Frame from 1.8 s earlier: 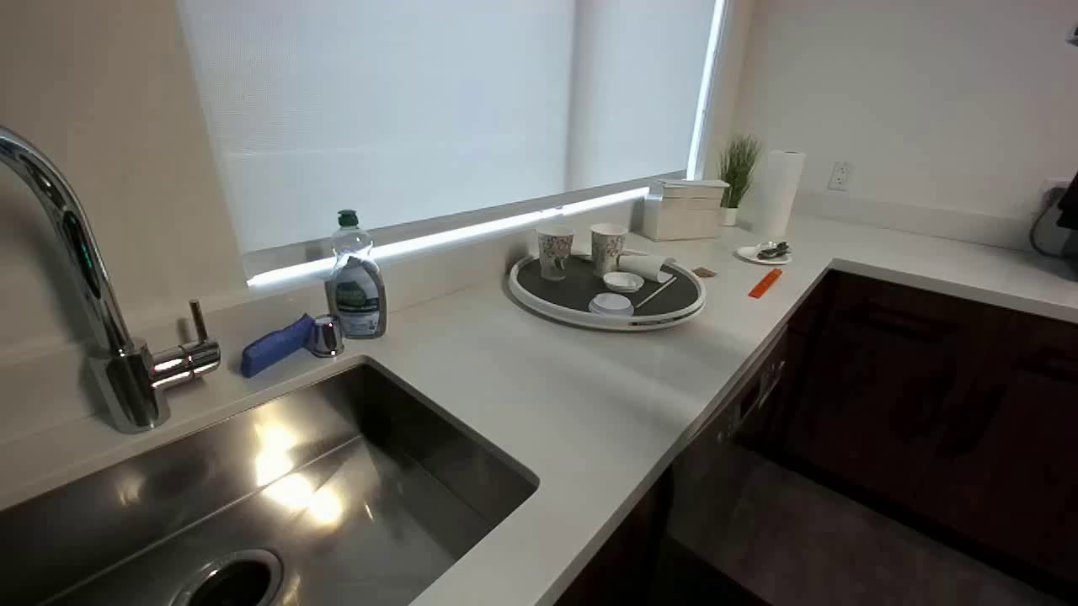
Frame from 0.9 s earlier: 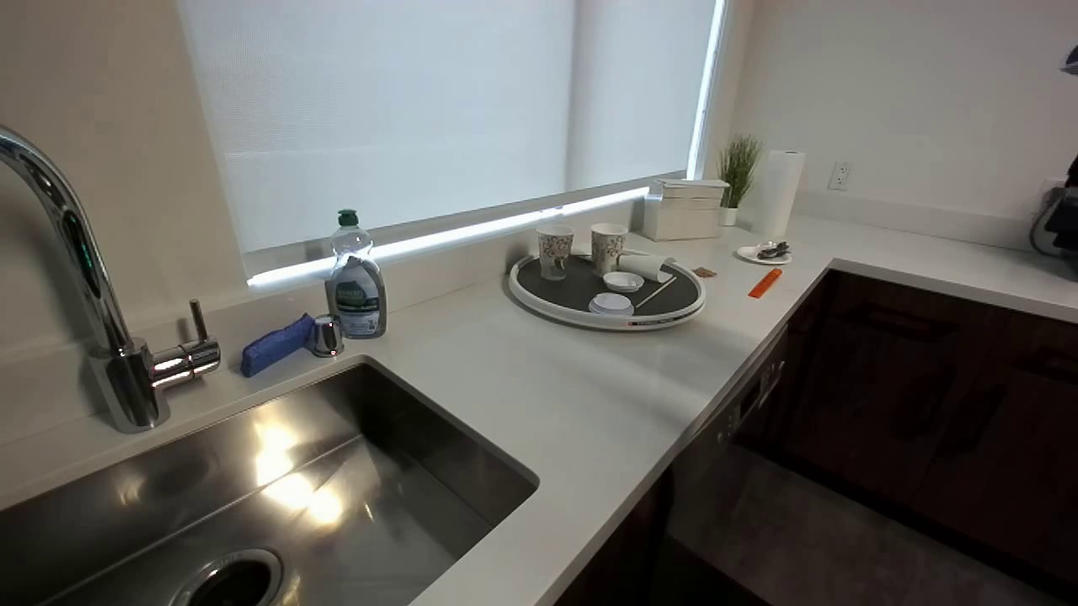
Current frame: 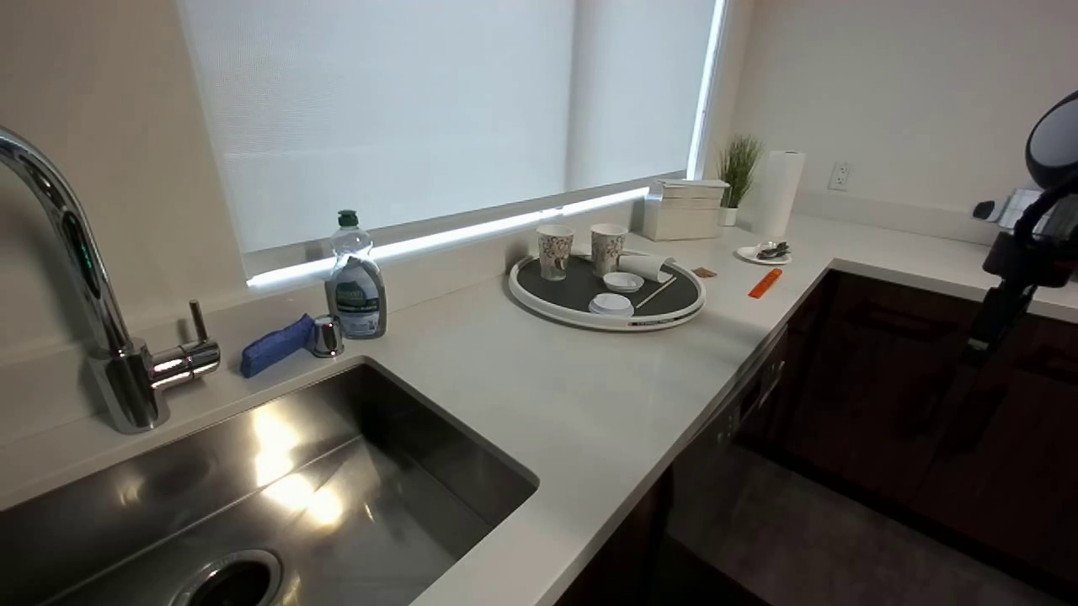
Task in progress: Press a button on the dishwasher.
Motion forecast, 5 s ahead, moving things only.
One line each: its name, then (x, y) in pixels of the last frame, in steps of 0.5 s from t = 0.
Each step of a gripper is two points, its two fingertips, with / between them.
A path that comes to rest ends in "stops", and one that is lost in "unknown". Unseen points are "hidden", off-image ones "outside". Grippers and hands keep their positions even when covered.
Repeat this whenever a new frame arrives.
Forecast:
gripper: (984, 351)/(969, 365) (982, 347)/(966, 361) (936, 343)/(908, 360) (889, 368)/(863, 380) (884, 369)/(857, 381) (870, 388)/(844, 399) (845, 402)/(823, 413) (843, 400)/(821, 412) (817, 398)/(806, 412) (801, 399)/(798, 404) (790, 403)/(790, 403)

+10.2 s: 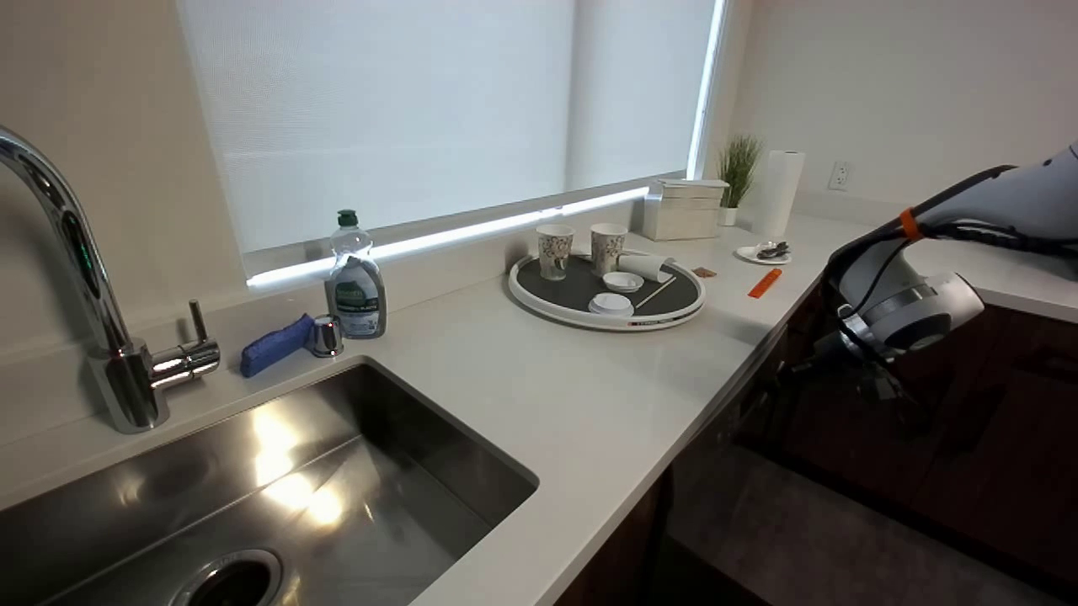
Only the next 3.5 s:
gripper: (767, 392)/(767, 392) (777, 395)/(777, 395) (794, 407)/(794, 407) (811, 404)/(806, 416) (827, 393)/(822, 416) (838, 390)/(833, 414) (851, 386)/(844, 410) (861, 379)/(850, 403)

